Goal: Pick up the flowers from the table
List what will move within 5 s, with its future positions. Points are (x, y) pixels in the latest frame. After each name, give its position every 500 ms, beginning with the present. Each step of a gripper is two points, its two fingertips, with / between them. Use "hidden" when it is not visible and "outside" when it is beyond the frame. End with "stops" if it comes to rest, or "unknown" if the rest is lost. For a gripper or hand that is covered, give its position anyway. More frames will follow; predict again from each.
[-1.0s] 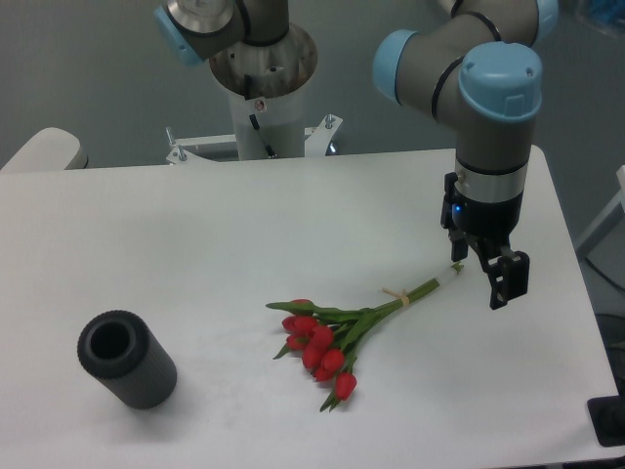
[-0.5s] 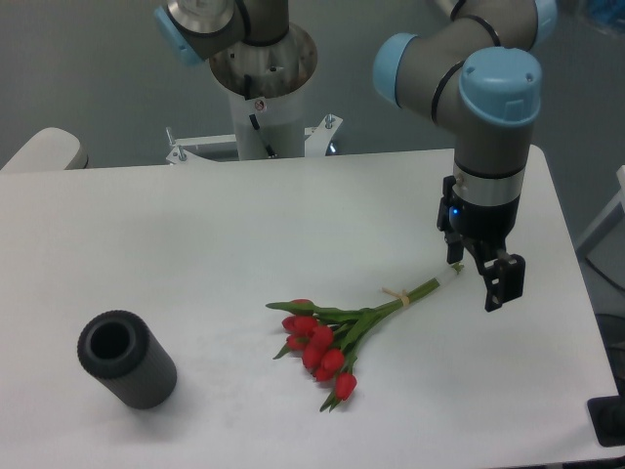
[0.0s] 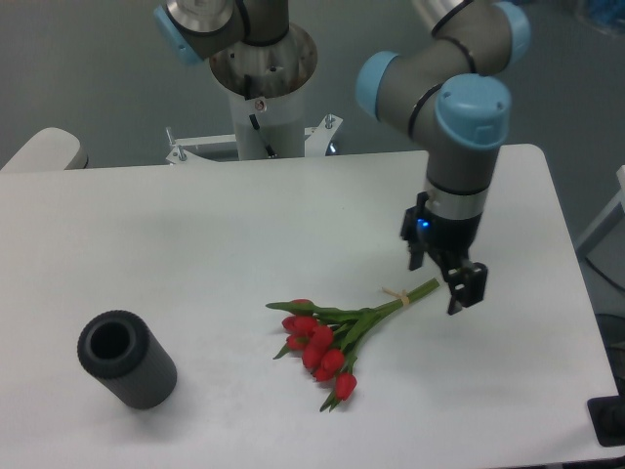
bunch of red tulips: (350, 329) (350, 329) (350, 329) (350, 329) (350, 331) (351, 334) (346, 350) (290, 363) (187, 367) (154, 341) (146, 339)
gripper: (455, 311)/(420, 269) (391, 315)/(348, 282) (392, 320)/(350, 289) (384, 329)/(347, 295) (386, 337)/(349, 302) (377, 335)/(357, 315) (380, 339)/(370, 329) (322, 367)/(311, 356) (232, 372)/(218, 358) (196, 348)/(182, 333) (191, 348)/(177, 333)

